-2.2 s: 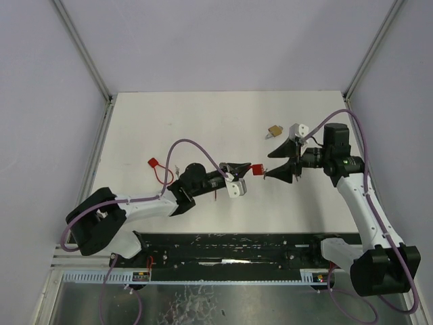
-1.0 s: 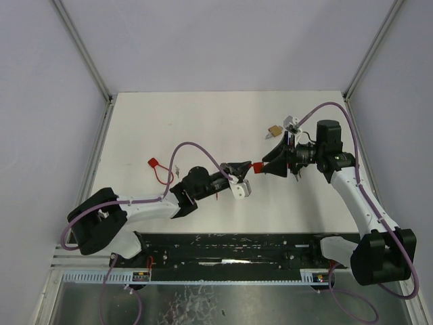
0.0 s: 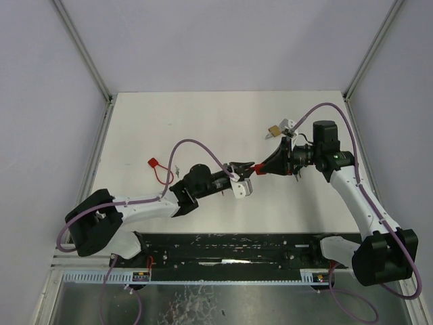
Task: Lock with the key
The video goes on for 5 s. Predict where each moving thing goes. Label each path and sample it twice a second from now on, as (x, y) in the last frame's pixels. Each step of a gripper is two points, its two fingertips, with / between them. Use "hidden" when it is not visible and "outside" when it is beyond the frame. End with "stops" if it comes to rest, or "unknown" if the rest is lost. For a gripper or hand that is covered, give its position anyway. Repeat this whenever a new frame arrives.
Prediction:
red cable padlock: (248, 173) (243, 168) (239, 162) (244, 159) (257, 158) (261, 157) (267, 158) (270, 160) stops
small silver key: (268, 169) (261, 157) (255, 145) (257, 137) (266, 133) (270, 132) (274, 133) (275, 136) (272, 137) stops
robot's left gripper: (256, 165)/(257, 168) (258, 168)/(258, 169) (245, 152)/(246, 153) (243, 141)/(243, 141) (260, 145)/(261, 146) (265, 144)/(265, 145) (254, 143)/(269, 152) (244, 130)/(252, 141) (266, 143)/(267, 148) (271, 145)/(272, 148) (276, 144)/(277, 147)
robot's right gripper: (260, 168)/(260, 166) (265, 169)/(267, 157) (273, 157)/(280, 133) (258, 169)/(262, 152) (246, 170)/(251, 157) (248, 164)/(249, 160) (254, 161)/(254, 161) (255, 166)/(255, 166) stops

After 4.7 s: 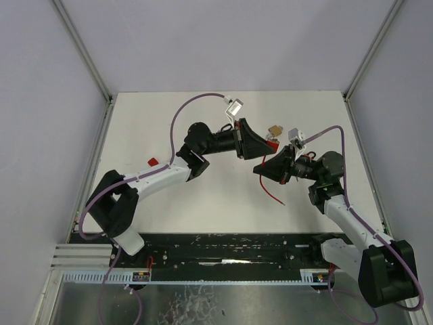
red cable padlock: (269, 162) (269, 162) (269, 162) (255, 155) (247, 146) (251, 134) (257, 128) (261, 129) (265, 131) (268, 136) (263, 142)
small silver key: (273, 138) (273, 139) (273, 139) (258, 131) (244, 121) (239, 112) (242, 109) (247, 111) (252, 114) (252, 121) (252, 125)
robot's left gripper: (274, 146)/(275, 148) (277, 143)/(278, 146) (276, 142)/(277, 144) (266, 139)/(266, 140) (248, 127)/(249, 128) (245, 112)/(247, 113) (250, 109)/(253, 110) (255, 112)/(258, 112) (257, 113)/(259, 114) (256, 120)/(259, 121) (262, 116)/(263, 117)
robot's right gripper: (254, 168)/(254, 168) (254, 168)/(254, 168) (254, 169)/(254, 169) (256, 175)/(258, 160) (264, 187)/(266, 164) (264, 179)/(271, 161) (280, 143)/(286, 147) (283, 135)/(283, 147) (284, 135)/(285, 141) (284, 136)/(284, 136) (271, 147)/(271, 147)

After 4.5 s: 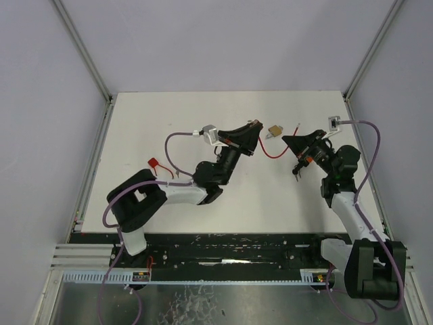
red cable padlock: (268, 137) (262, 143) (256, 149) (256, 151) (257, 152) (258, 153) (260, 154) (261, 155) (263, 156) (266, 157) (269, 164)
small silver key: (252, 121) (252, 125) (252, 129) (254, 131) (256, 132) (257, 134) (259, 136) (262, 137) (265, 139) (268, 142) (271, 150)
robot's left gripper: (256, 121)/(259, 122) (264, 118)/(264, 119) (258, 133)/(259, 134) (259, 133)/(259, 134) (260, 135)/(261, 136) (262, 136)/(262, 138) (264, 138)/(265, 140) (265, 139)/(265, 141) (268, 141)/(269, 143) (272, 142)/(273, 144) (275, 151)/(276, 154)
robot's right gripper: (284, 136)/(284, 136) (269, 149)/(269, 149) (258, 160)/(258, 160) (257, 160)/(257, 160) (257, 160)/(257, 160) (258, 160)/(258, 160) (259, 159)/(259, 159) (259, 159)/(259, 159) (261, 161)/(261, 161) (263, 161)/(263, 161) (265, 168)/(265, 168)

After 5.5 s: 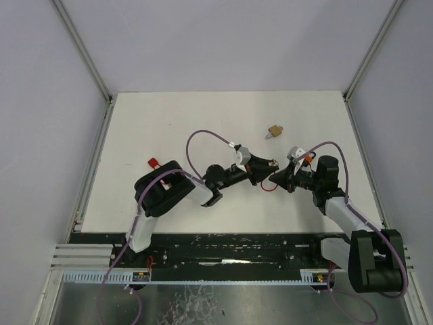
red cable padlock: (272, 174) (277, 180) (277, 188) (274, 192) (271, 194) (271, 196) stops
small silver key: (274, 162) (279, 172) (280, 179) (278, 181) (276, 183) (277, 187) (278, 188) stops
robot's left gripper: (276, 163)/(277, 166) (281, 171)/(283, 175) (283, 180)/(284, 183) (276, 180)/(278, 183) (276, 183)/(278, 186) (277, 185)/(279, 189) stops
robot's right gripper: (269, 176)/(269, 176) (275, 183)/(275, 183) (276, 192)/(276, 191) (275, 195)/(276, 188) (285, 185)/(286, 176) (285, 201)/(283, 177) (283, 200)/(281, 176) (283, 191)/(281, 181) (281, 191)/(280, 182) (280, 191)/(279, 186) (280, 188)/(280, 188)

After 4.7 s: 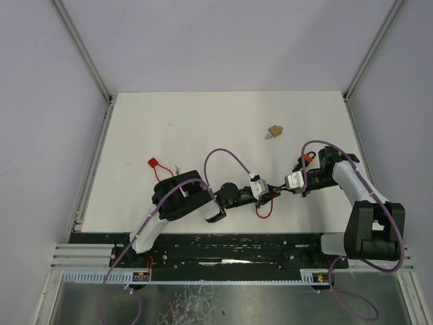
robot's right gripper: (280, 189)/(279, 188) (280, 186)/(280, 186) (287, 190)/(284, 179) (285, 198)/(282, 184) (280, 191)/(279, 185) (282, 187)/(282, 187) (288, 189)/(288, 189) (290, 192)/(289, 186) (288, 198)/(286, 189) (288, 202)/(286, 193) (288, 202)/(287, 194)

